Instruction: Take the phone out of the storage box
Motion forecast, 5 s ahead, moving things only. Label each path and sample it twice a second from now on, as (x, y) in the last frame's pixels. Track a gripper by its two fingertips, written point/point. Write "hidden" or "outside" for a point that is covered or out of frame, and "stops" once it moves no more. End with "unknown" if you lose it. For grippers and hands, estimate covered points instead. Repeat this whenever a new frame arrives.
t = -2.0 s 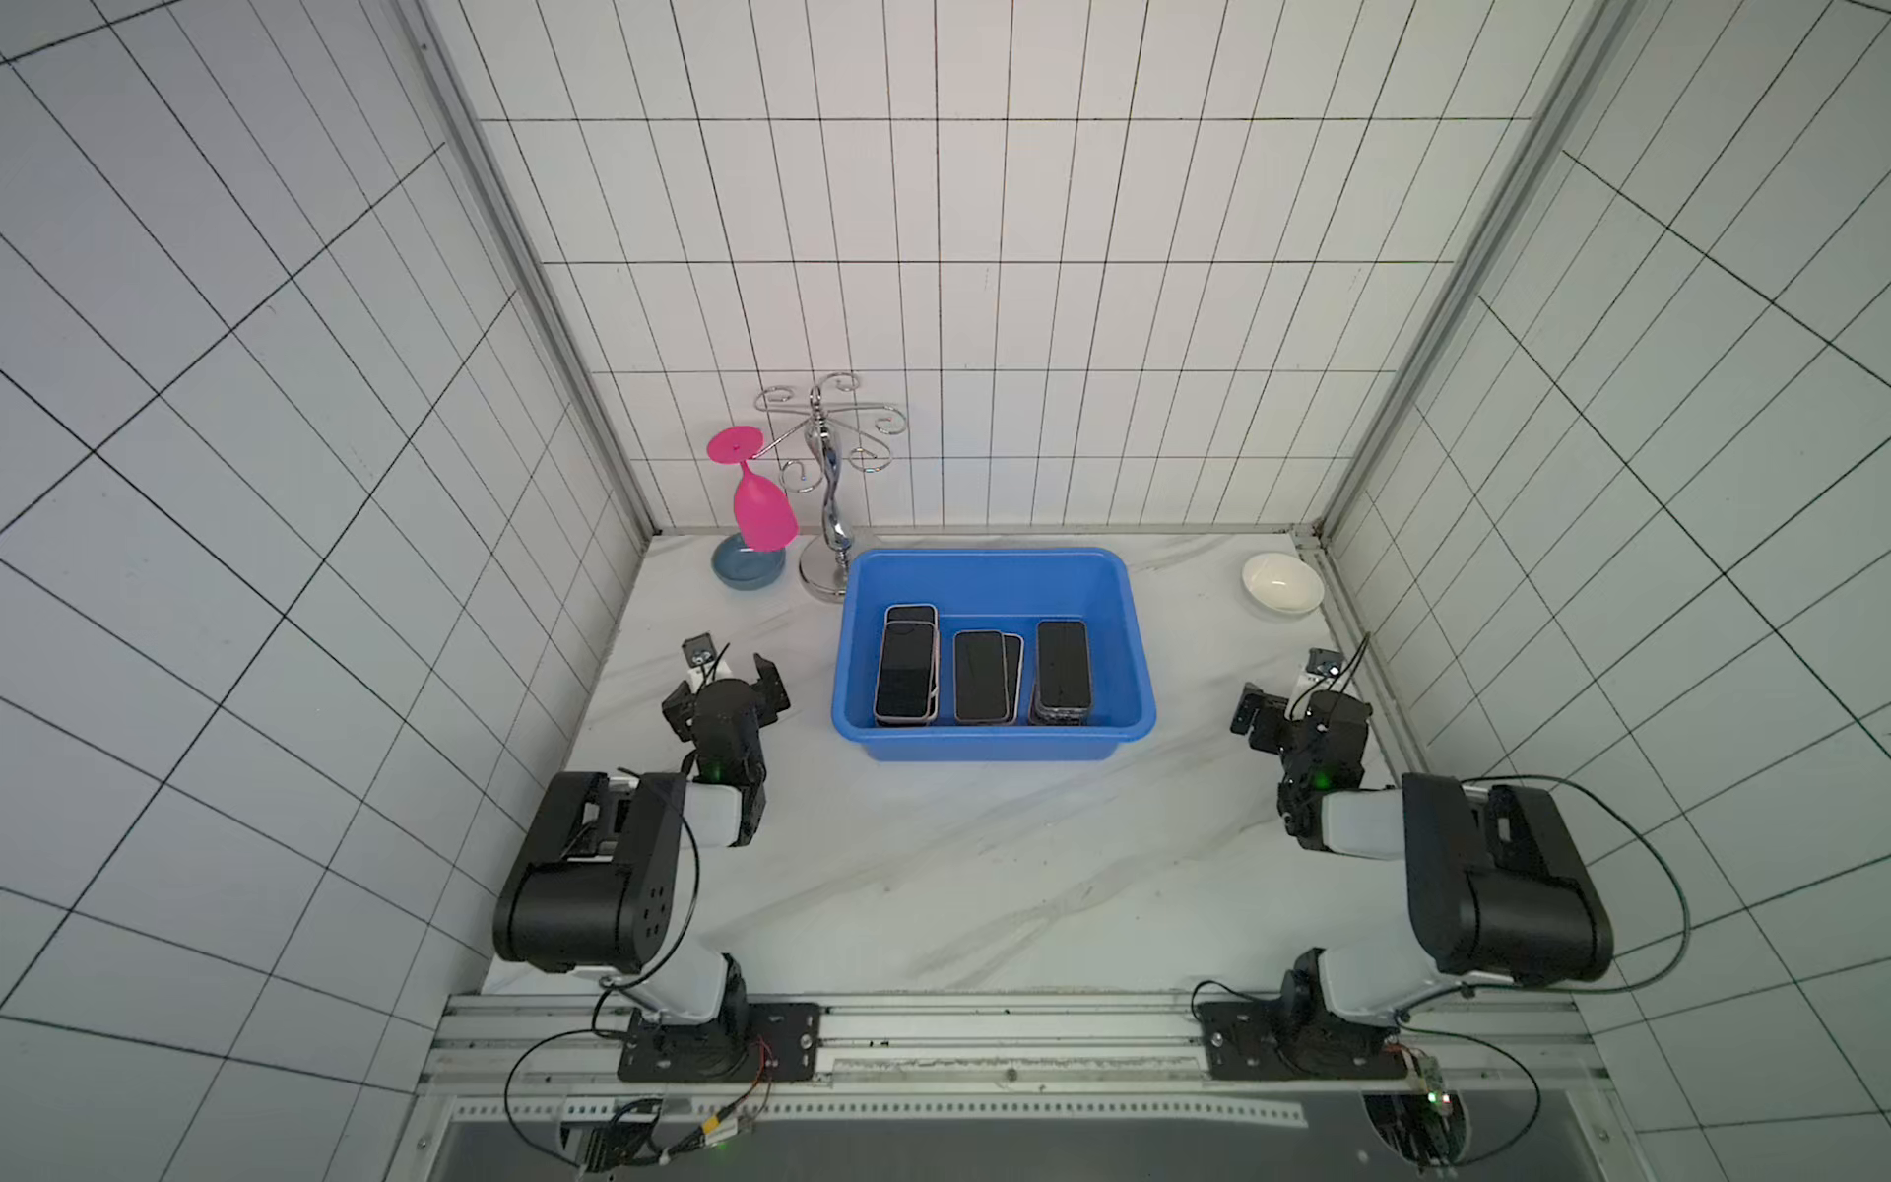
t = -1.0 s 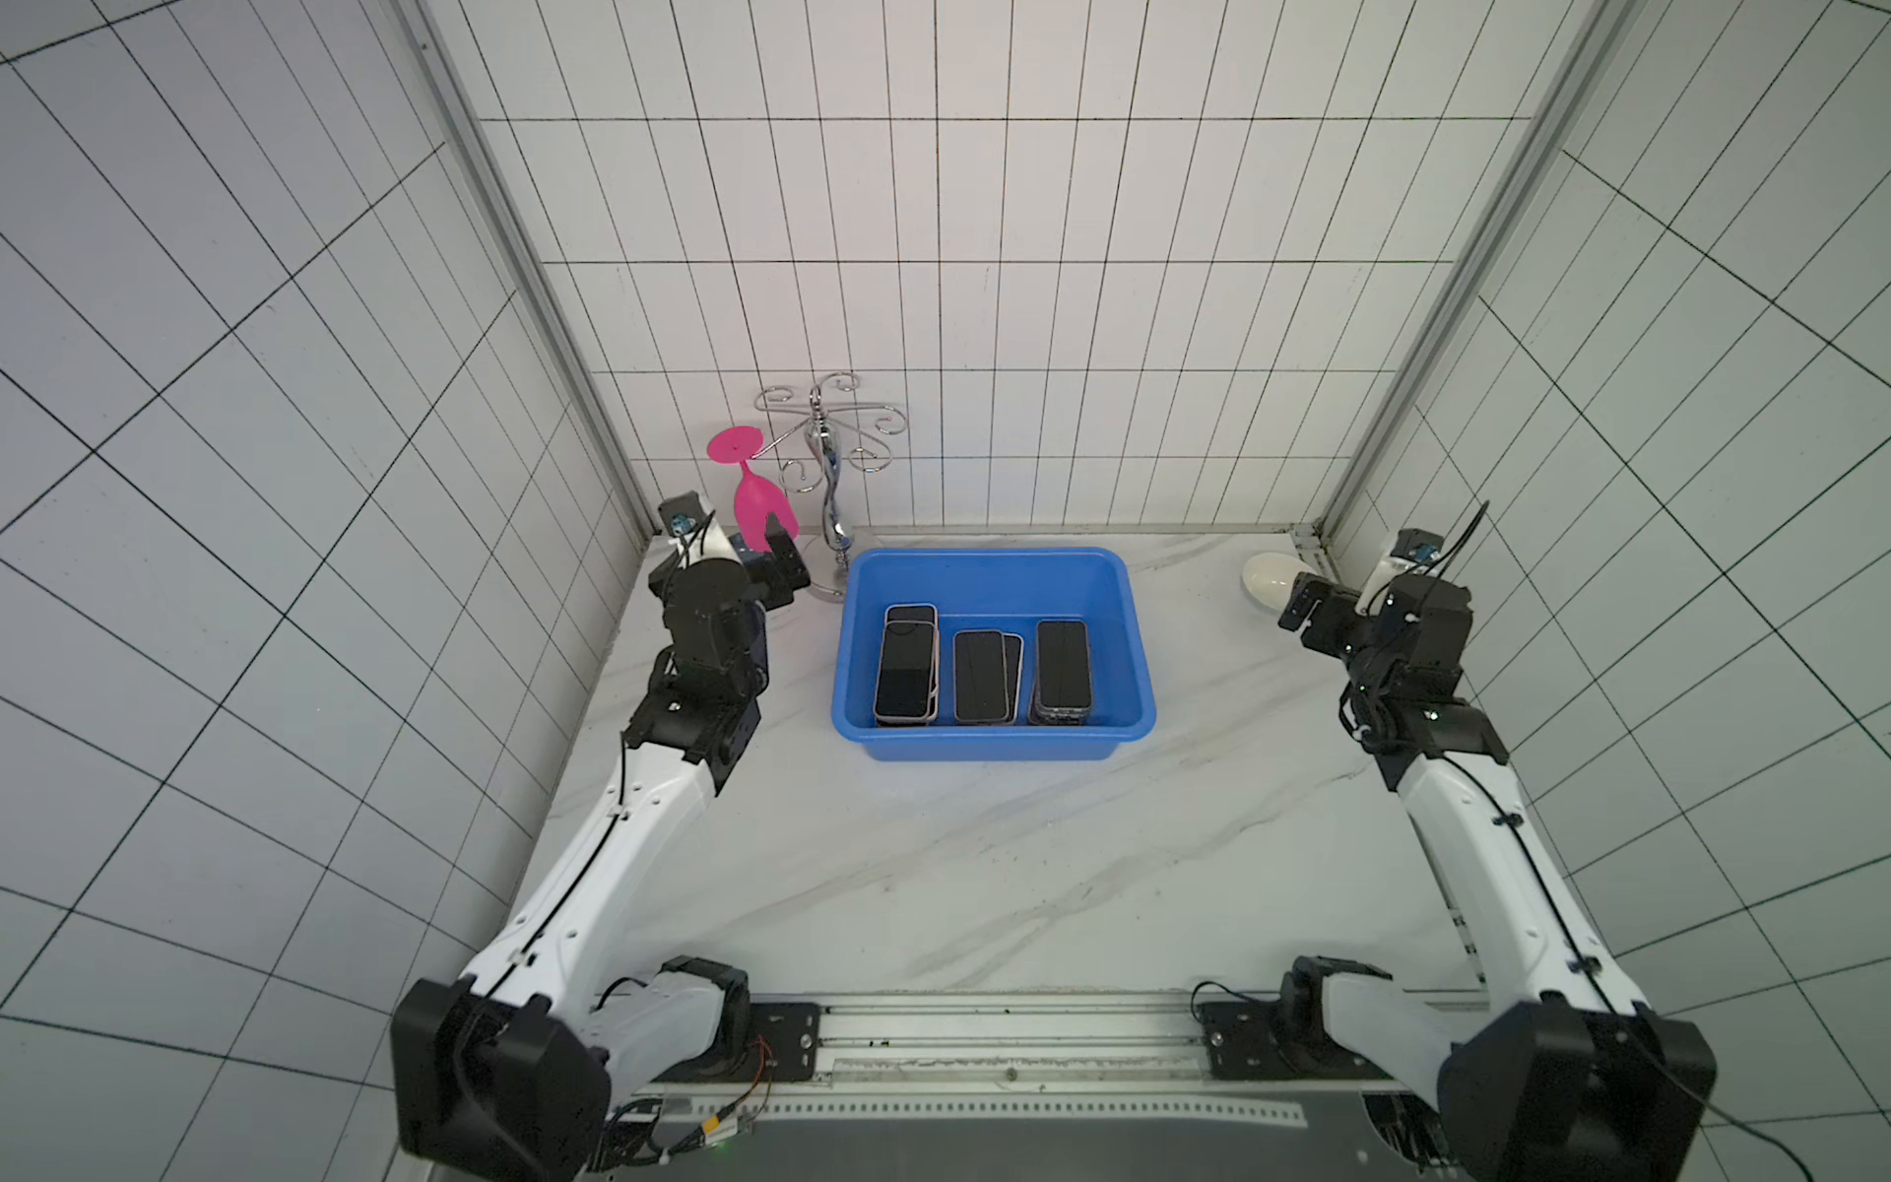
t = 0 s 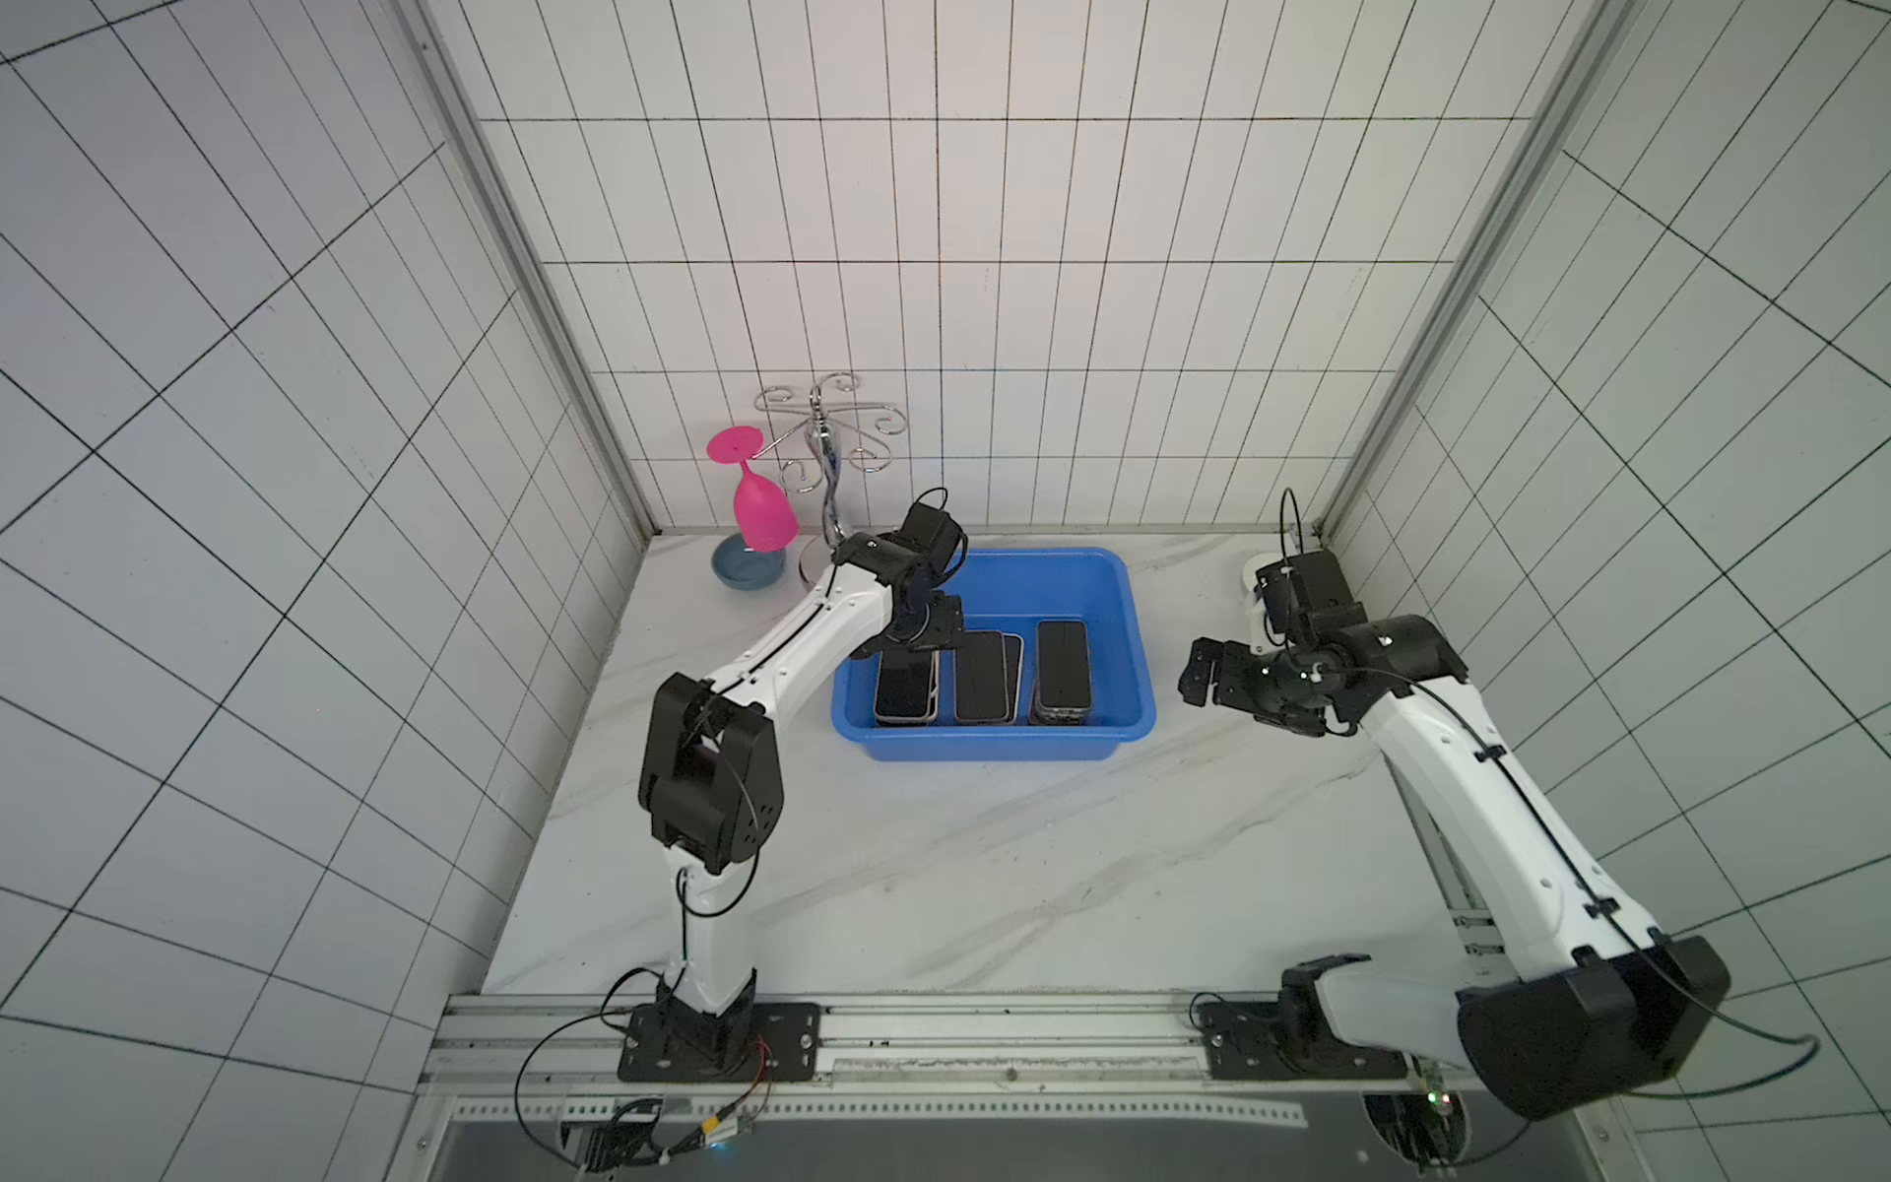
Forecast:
black phone with pink case: (907, 665) (907, 665) (907, 665) (907, 665) (908, 663) (909, 660) (921, 660) (949, 661) (963, 663) (969, 665) (997, 680)
robot's left gripper: (875, 646)/(945, 639) (878, 670)/(945, 665) (877, 677)/(943, 671) (877, 676)/(939, 670) (878, 676)/(935, 669) (881, 675)/(933, 668) (889, 651)/(944, 646) (930, 662)/(986, 660) (942, 666)/(997, 664) stops
robot's right gripper: (1181, 685)/(1261, 707) (1170, 692)/(1249, 711) (1168, 695)/(1244, 712) (1167, 697)/(1240, 713) (1164, 705)/(1237, 721) (1162, 707)/(1235, 722) (1131, 652)/(1198, 669) (1035, 571)/(1075, 602) (982, 604)/(1009, 626) (981, 627)/(996, 640) (988, 634)/(993, 640)

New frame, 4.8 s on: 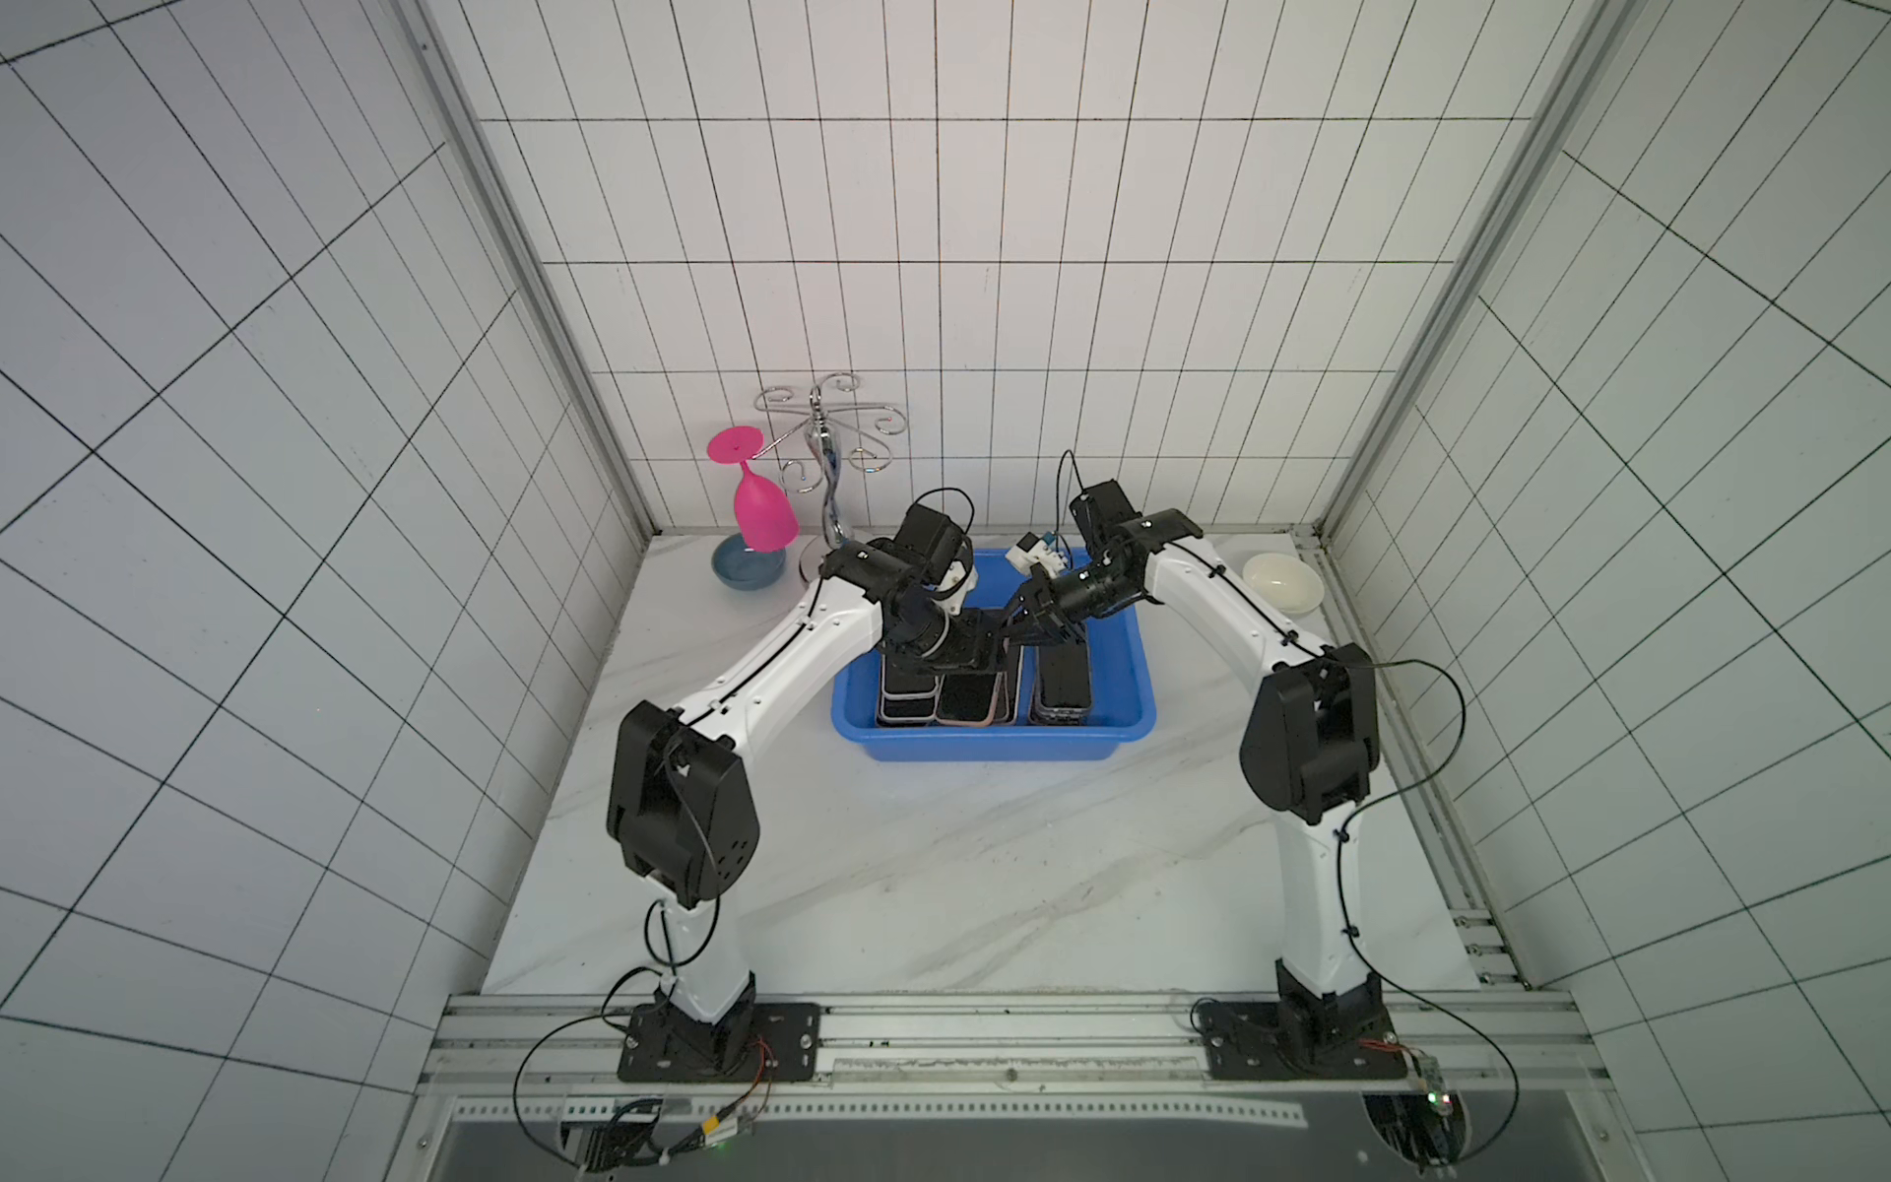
black phone with pink case: (972, 665) (1034, 703) (1036, 810) (1030, 888) stops
robot's left gripper: (952, 669)/(1005, 667) (905, 624)/(969, 605) (876, 635)/(942, 614) (868, 651)/(935, 631) (866, 654)/(933, 634) (881, 661)/(948, 643) (887, 642)/(956, 627) (886, 628)/(954, 613) (882, 631)/(951, 616) (876, 649)/(943, 643) (877, 667)/(941, 663)
robot's right gripper: (986, 636)/(991, 641) (1048, 674)/(1055, 678) (1079, 848)/(1088, 852) (1037, 850)/(1045, 853) (1039, 862)/(1051, 866) (1050, 853)/(1075, 862) (1106, 898)/(1107, 899) (1067, 912)/(1069, 913) (1075, 906)/(1078, 907) (1087, 874)/(1123, 882) (1090, 875)/(1123, 880)

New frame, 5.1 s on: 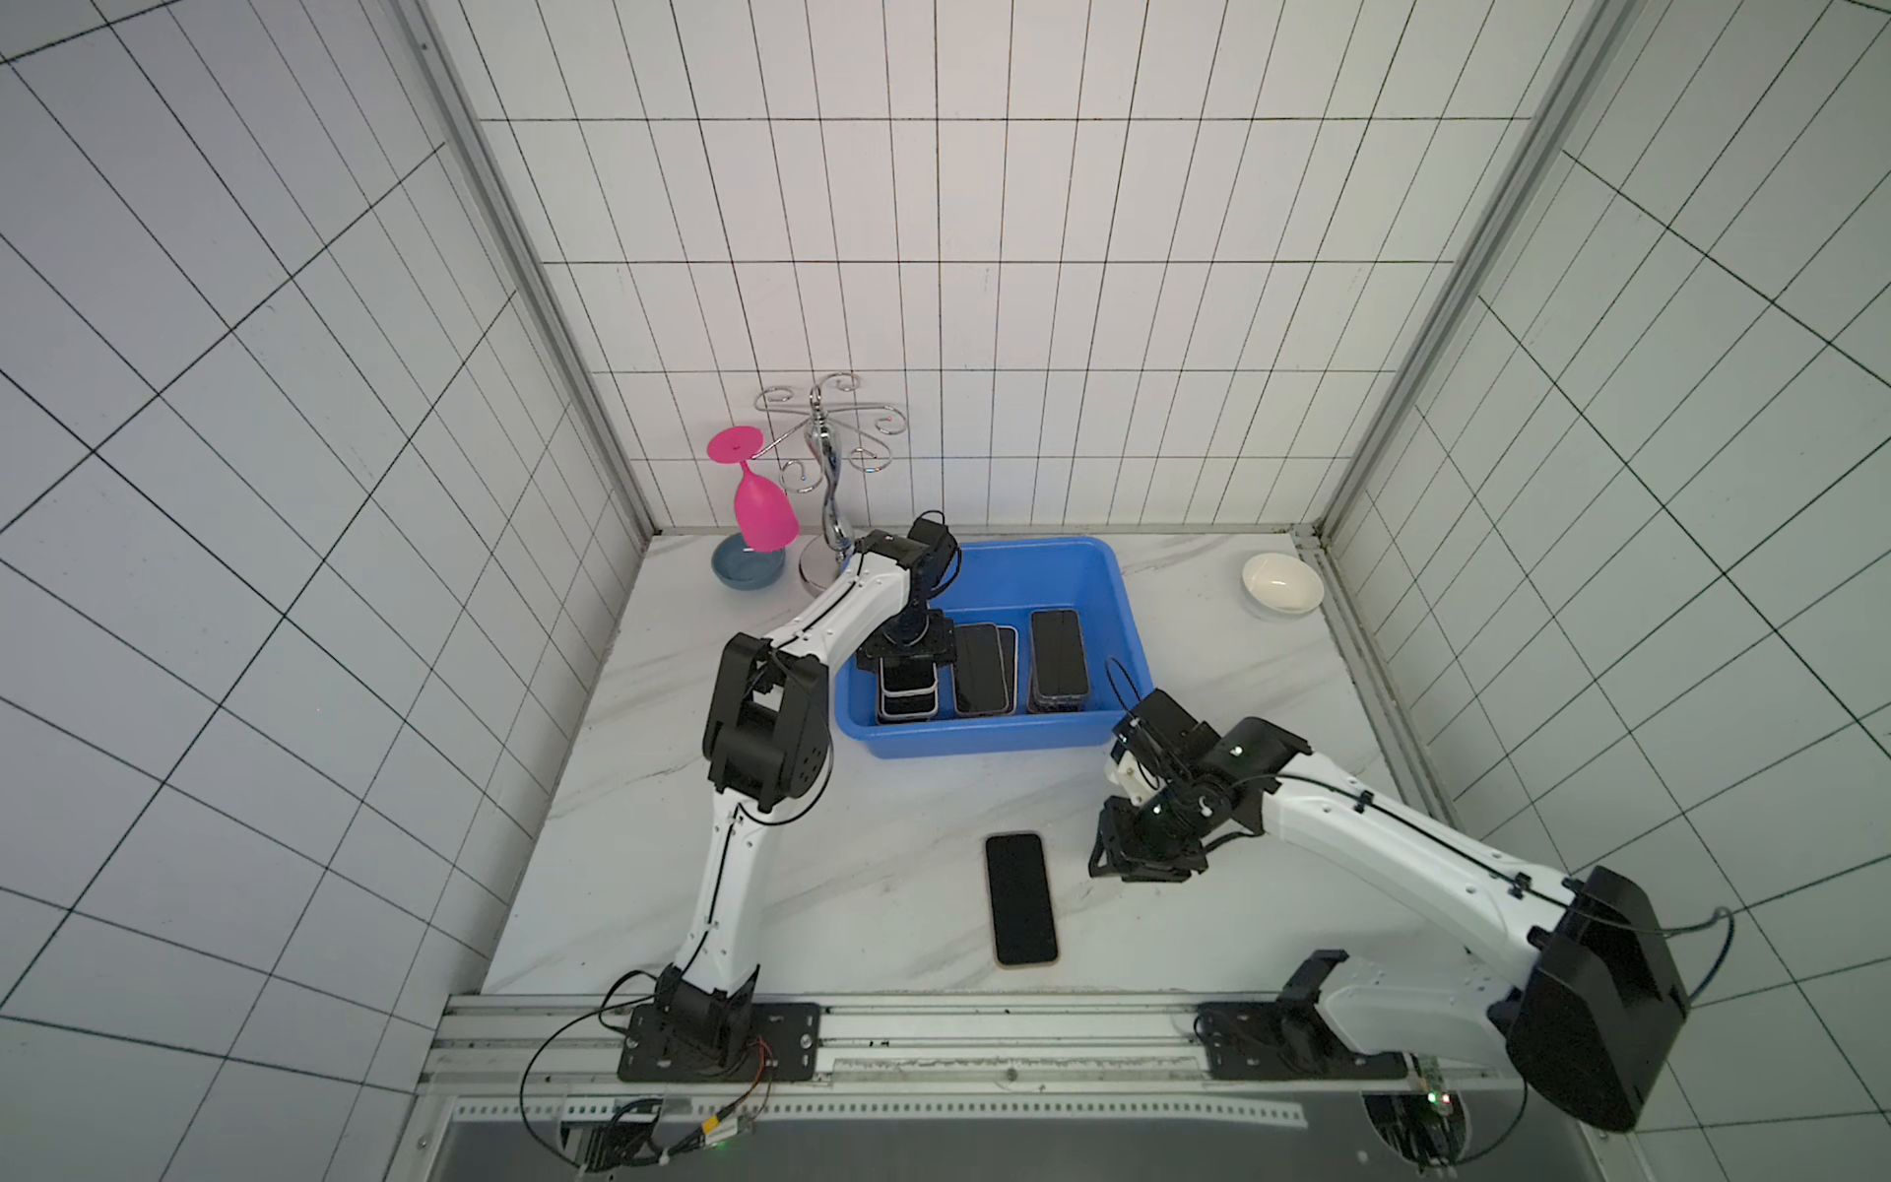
black phone with pale pink case: (910, 656) (905, 644) (904, 634) (911, 637) (956, 649) (988, 659) (999, 666) (1103, 751) (1107, 847) (1088, 881) (1092, 883)
robot's left gripper: (880, 668)/(939, 665) (883, 656)/(935, 654) (880, 648)/(933, 647) (887, 655)/(939, 654) (952, 672)/(1008, 677) (965, 677)/(1020, 681) (979, 689)/(1034, 692) (945, 634)/(1010, 619) (936, 630)/(1001, 614) (925, 648)/(990, 632) (919, 655)/(985, 640)
robot's right gripper: (1090, 872)/(1122, 877) (1089, 831)/(1118, 836) (1094, 779)/(1120, 784) (1100, 776)/(1124, 781) (1061, 594)/(1082, 616) (1006, 629)/(1030, 649) (1006, 661)/(1011, 665) (1106, 714)/(1113, 717) (1111, 862)/(1120, 863) (1082, 877)/(1090, 878) (1076, 896)/(1104, 902)

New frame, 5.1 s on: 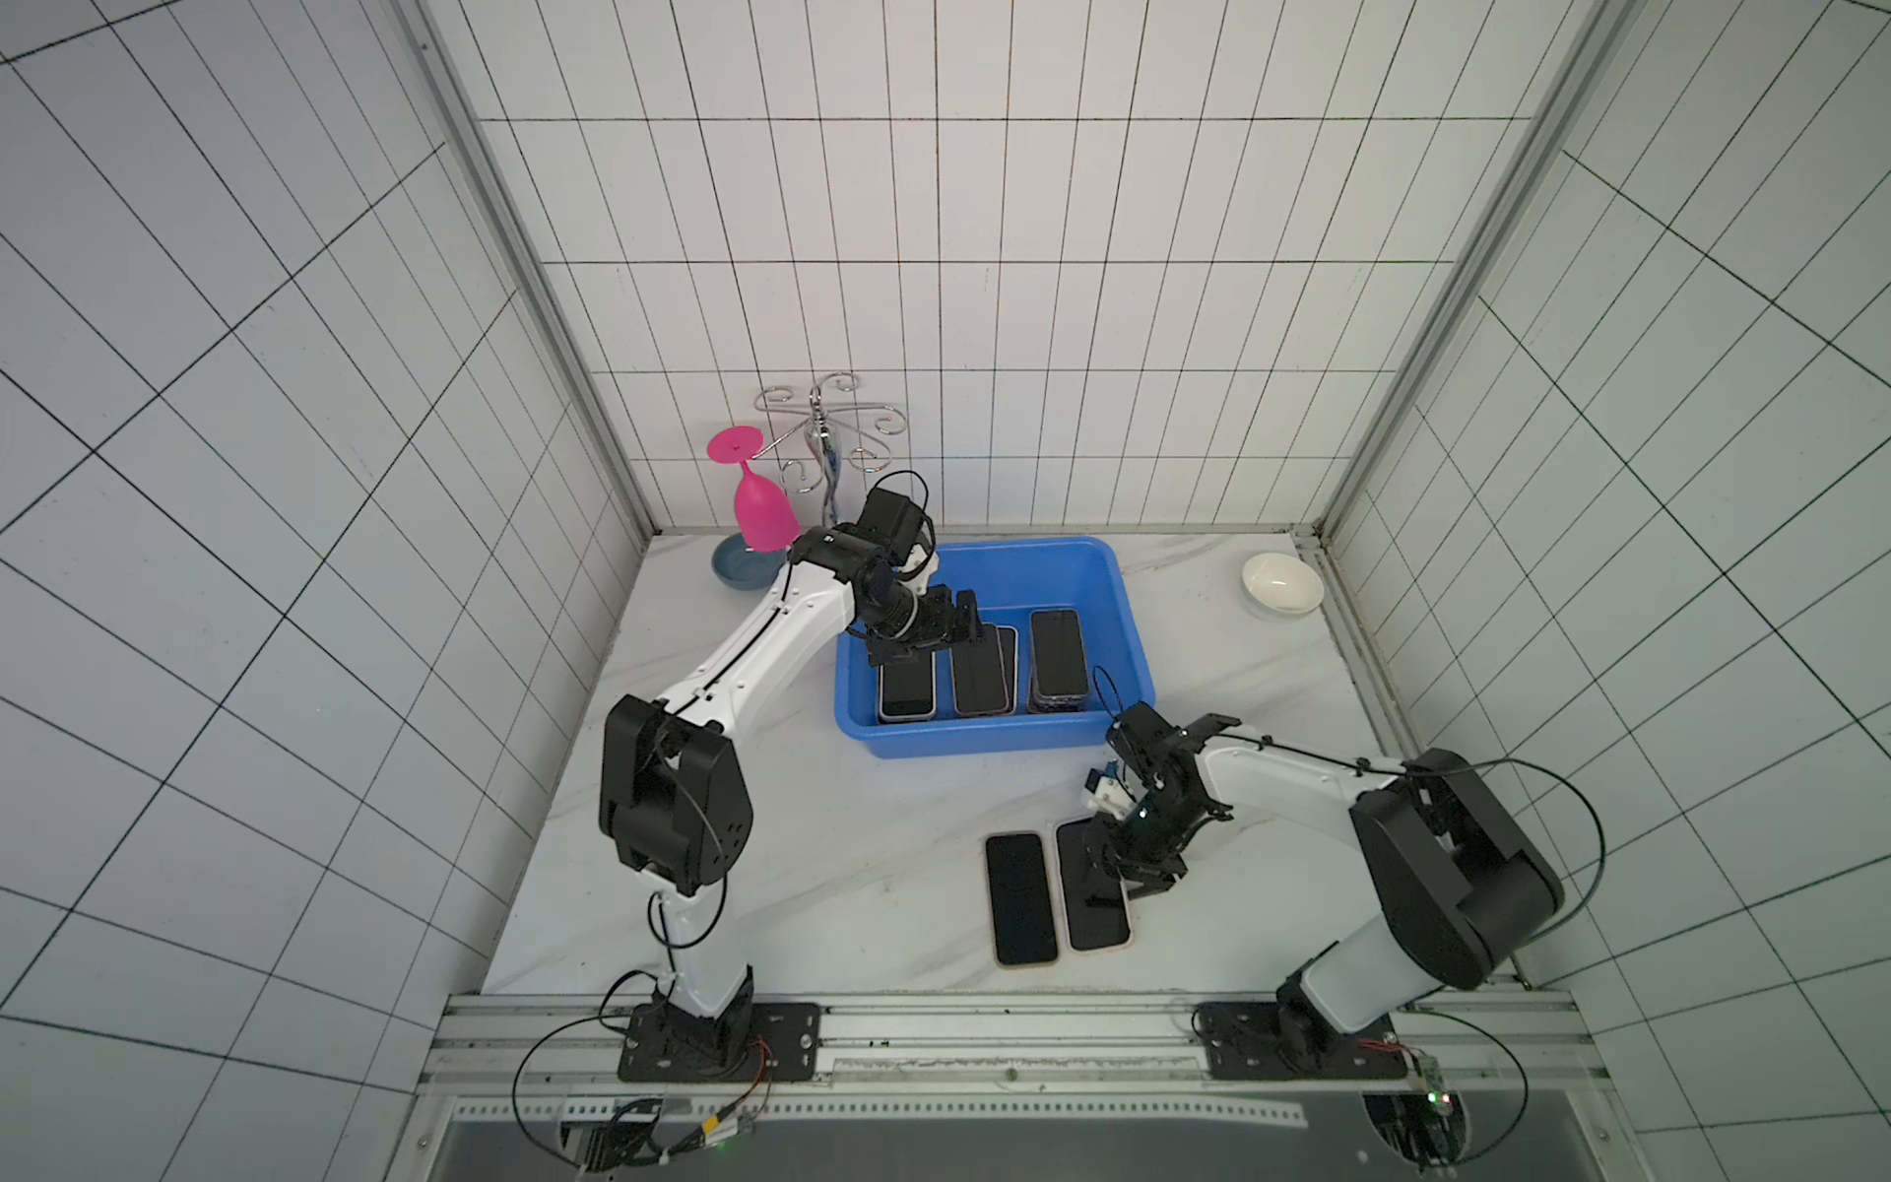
black phone with cream case: (907, 668) (907, 668) (907, 668) (907, 668) (907, 668) (906, 666) (904, 662) (902, 658) (915, 658) (949, 664) (972, 669)
robot's left gripper: (918, 656)/(984, 642) (913, 665)/(979, 651) (908, 662)/(975, 648) (903, 667)/(970, 654) (892, 669)/(959, 657) (885, 660)/(951, 651) (877, 669)/(942, 666) (881, 677)/(933, 675) (879, 636)/(934, 634) (895, 644)/(950, 646) (960, 671)/(1016, 678)
robot's right gripper: (1078, 900)/(1109, 906) (1099, 899)/(1137, 908) (1102, 887)/(1138, 895) (1085, 900)/(1120, 905) (1076, 914)/(1112, 917) (1094, 887)/(1134, 886) (1101, 875)/(1142, 873) (1099, 862)/(1138, 859) (1110, 824)/(1148, 825) (1110, 748)/(1144, 760) (1043, 614)/(1068, 635)

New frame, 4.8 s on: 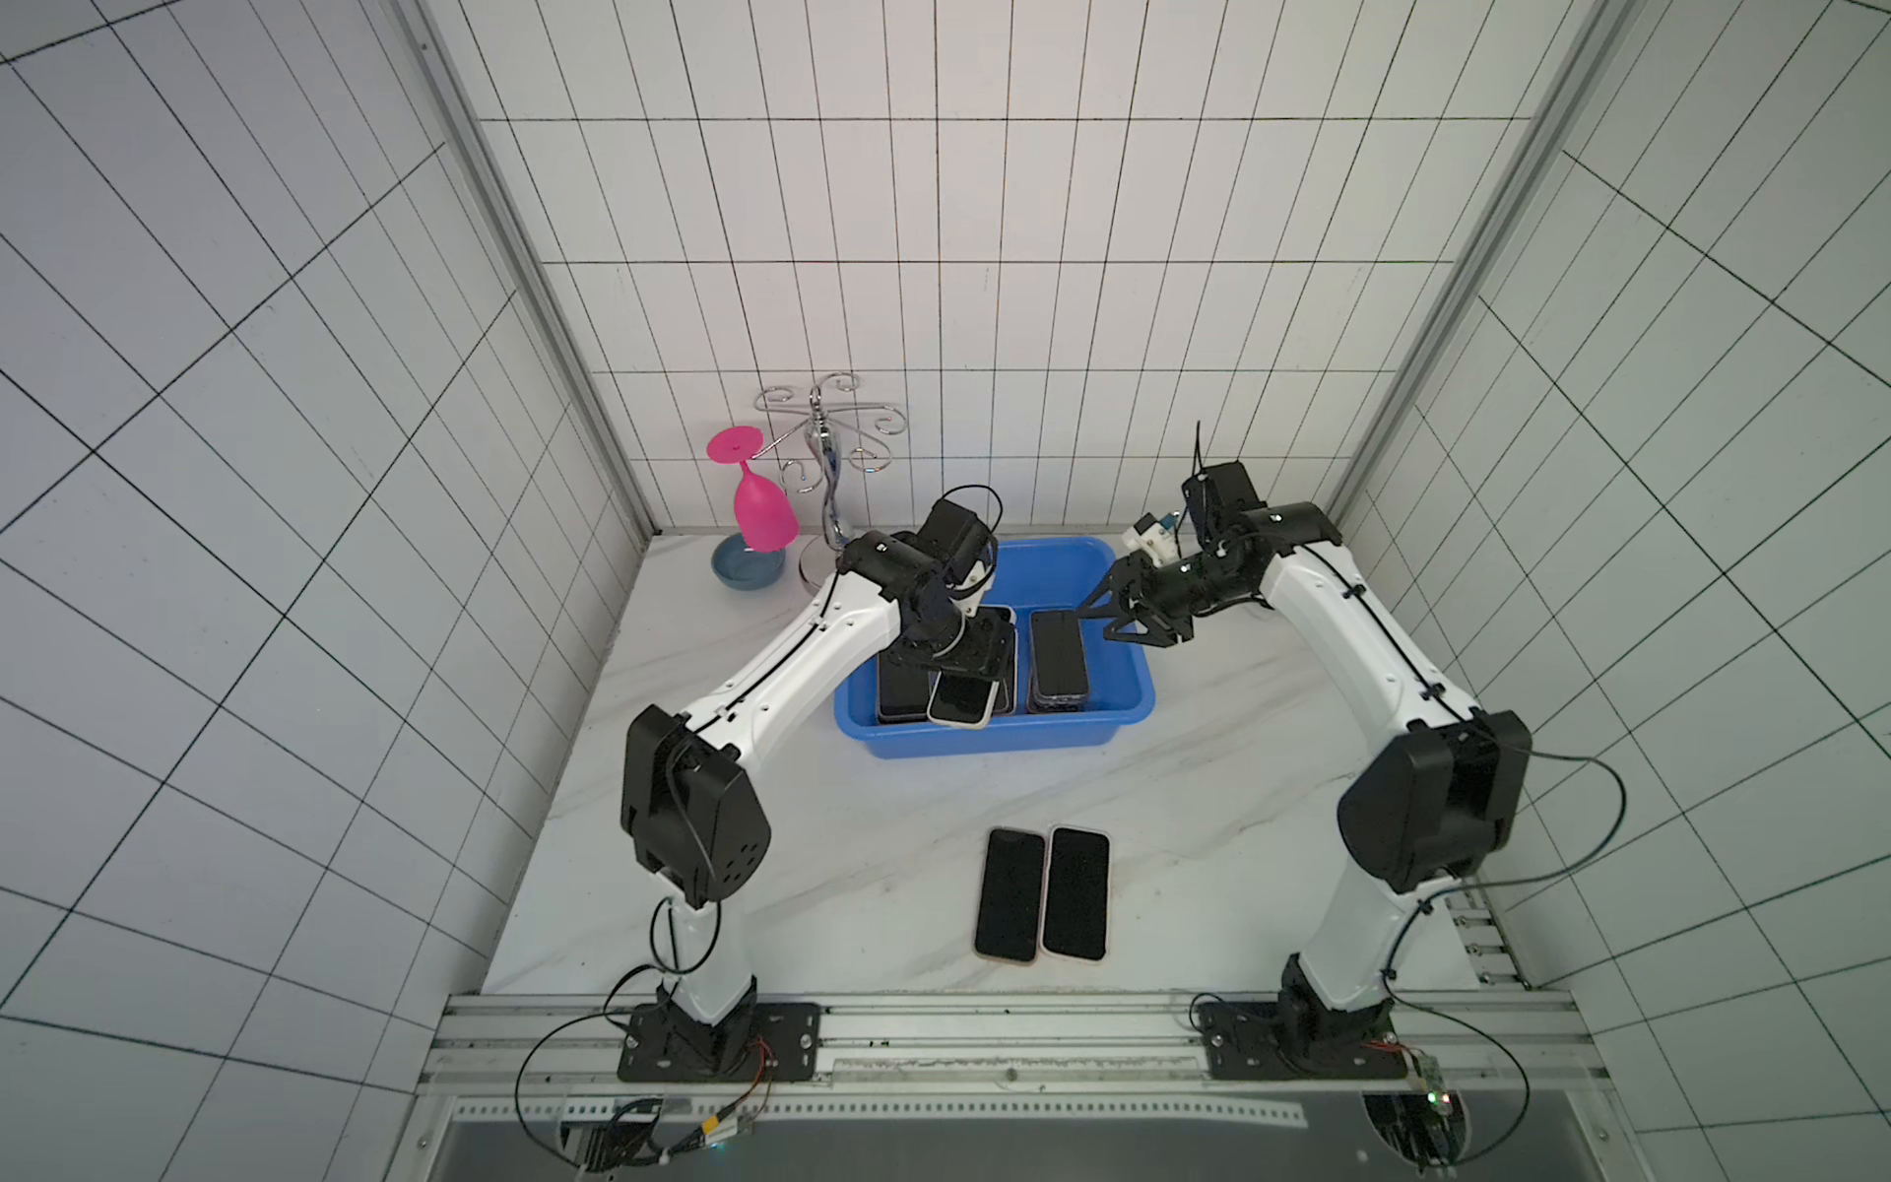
black phone with cream case: (969, 668) (976, 671) (983, 673) (986, 680) (989, 688) (1076, 780) (1139, 862) (1141, 886) stops
robot's left gripper: (951, 664)/(1007, 672) (962, 675)/(1018, 680) (968, 673)/(1024, 679) (970, 686)/(1024, 692) (973, 692)/(1027, 698) (977, 688)/(1039, 681) (924, 613)/(983, 592) (907, 633)/(968, 612) (892, 647)/(953, 626) (881, 645)/(943, 624) (876, 646)/(941, 626)
robot's right gripper: (1075, 613)/(1101, 634) (1018, 625)/(1044, 645) (1025, 623)/(1050, 643) (1027, 600)/(1051, 620) (1002, 667)/(1024, 680) (1029, 689)/(1036, 693) (1162, 869)/(1173, 871) (1129, 857)/(1138, 859) (1145, 853)/(1186, 870) (1199, 853)/(1210, 859) (1176, 874)/(1184, 878)

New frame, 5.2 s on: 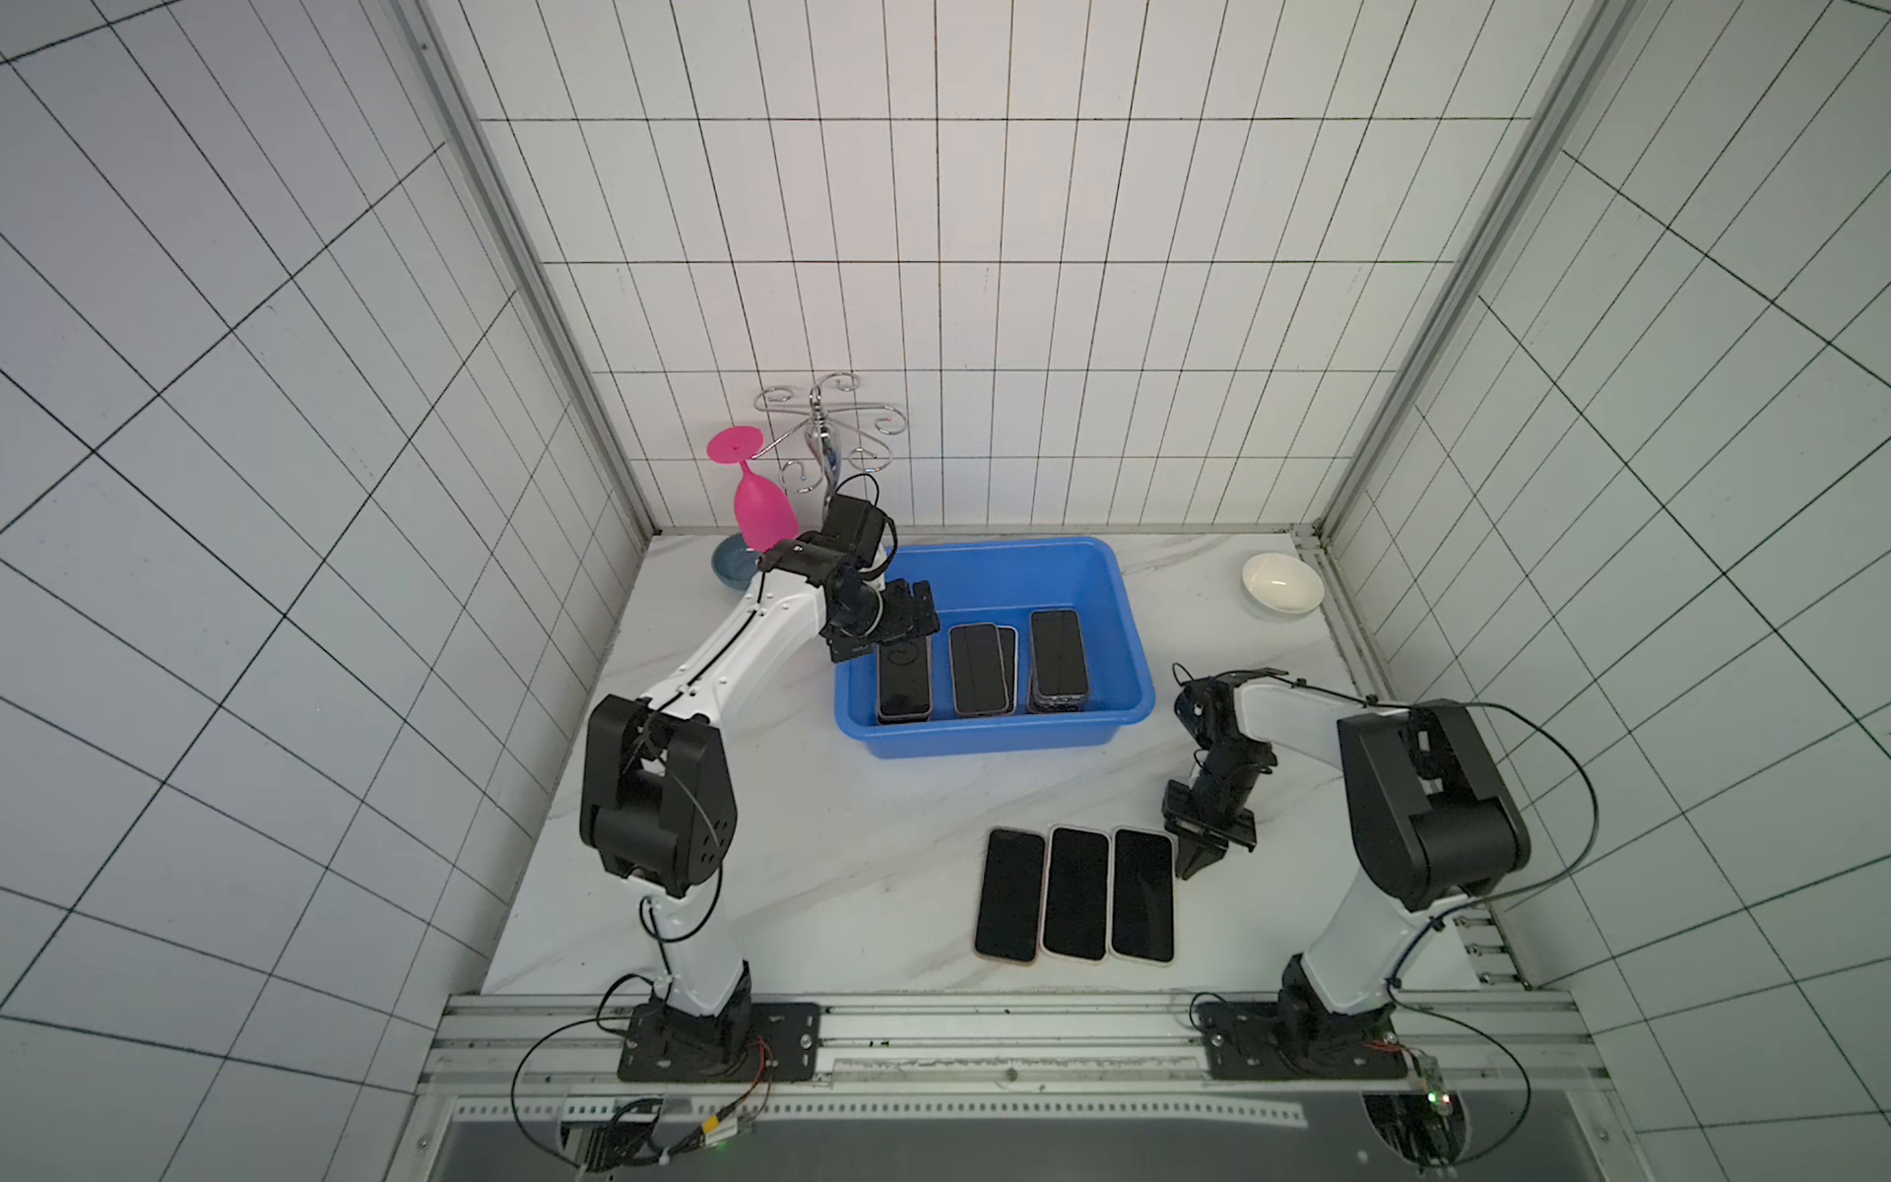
robot's left gripper: (874, 647)/(938, 627) (869, 656)/(934, 640) (874, 667)/(938, 665) (879, 675)/(932, 675) (888, 622)/(943, 618) (880, 666)/(944, 663) (885, 667)/(936, 664) (899, 649)/(930, 647) (877, 657)/(942, 654) (880, 673)/(935, 670) (892, 646)/(942, 645)
robot's right gripper: (1174, 875)/(1180, 878) (1160, 864)/(1193, 876) (1167, 773)/(1210, 787) (1156, 760)/(1195, 770) (1152, 736)/(1188, 745) (1152, 740)/(1189, 749) (1154, 743)/(1190, 751) (1148, 713)/(1182, 721) (1132, 682)/(1165, 692) stops

